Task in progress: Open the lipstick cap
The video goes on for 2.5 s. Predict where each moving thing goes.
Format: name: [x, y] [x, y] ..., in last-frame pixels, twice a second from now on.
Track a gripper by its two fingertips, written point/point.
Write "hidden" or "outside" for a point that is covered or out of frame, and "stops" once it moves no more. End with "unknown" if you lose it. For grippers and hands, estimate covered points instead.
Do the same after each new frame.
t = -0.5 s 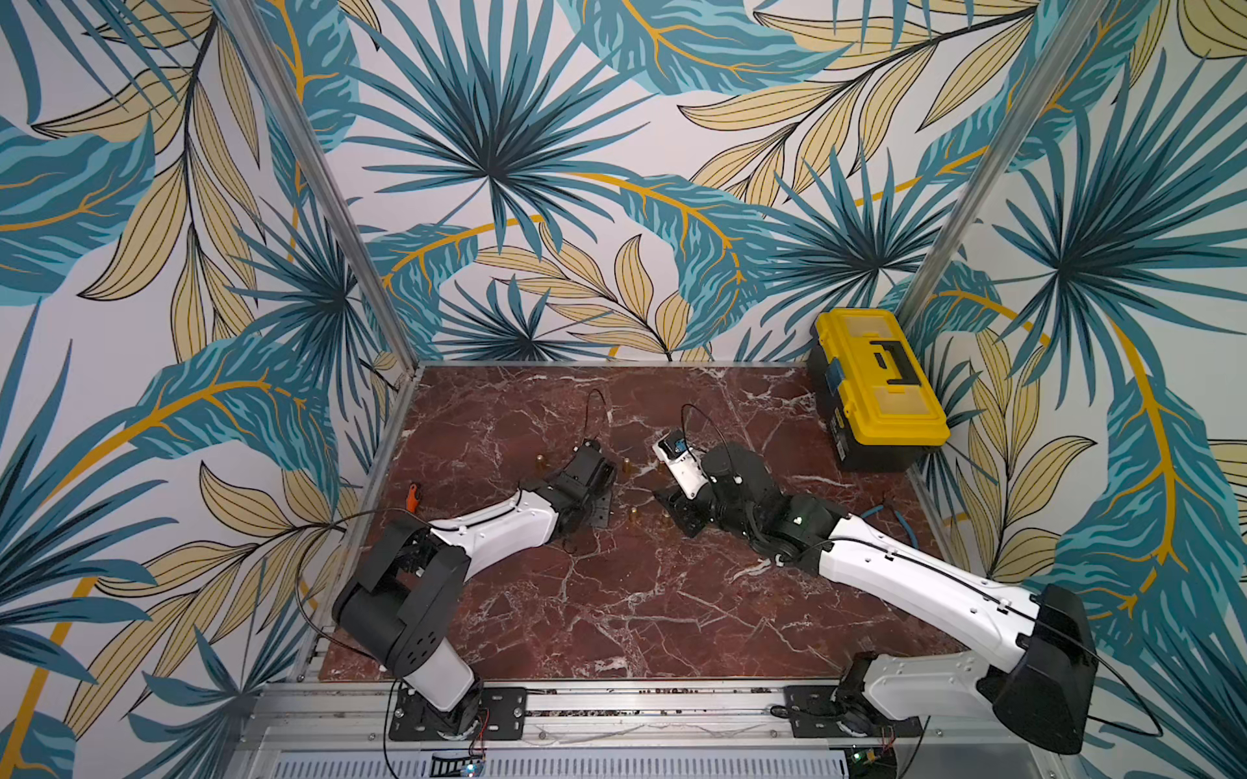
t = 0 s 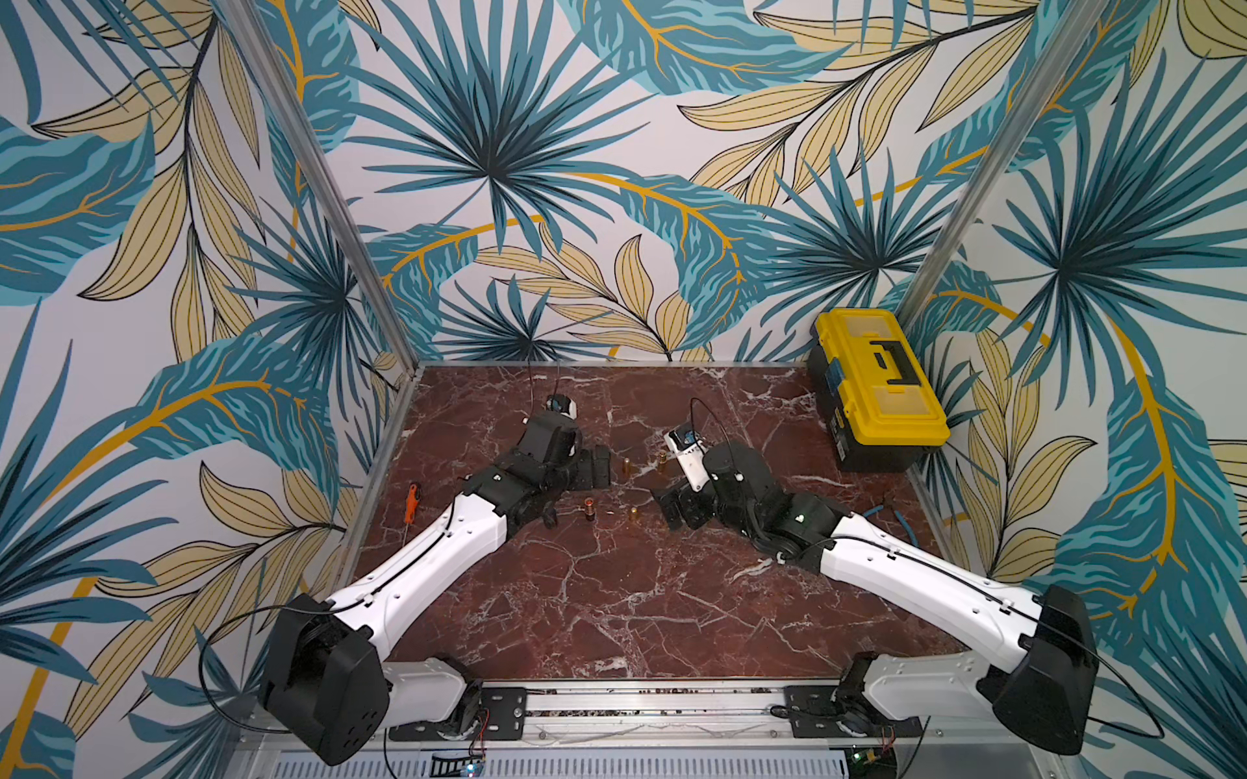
robot's left gripper: [559, 458]/[607, 457] [488, 457]/[539, 449] [459, 479]/[507, 473] [464, 472]/[511, 469] stops
robot's right gripper: [654, 491]/[696, 460] [705, 455]/[757, 439] [751, 456]/[800, 451] [781, 468]/[828, 468] stops

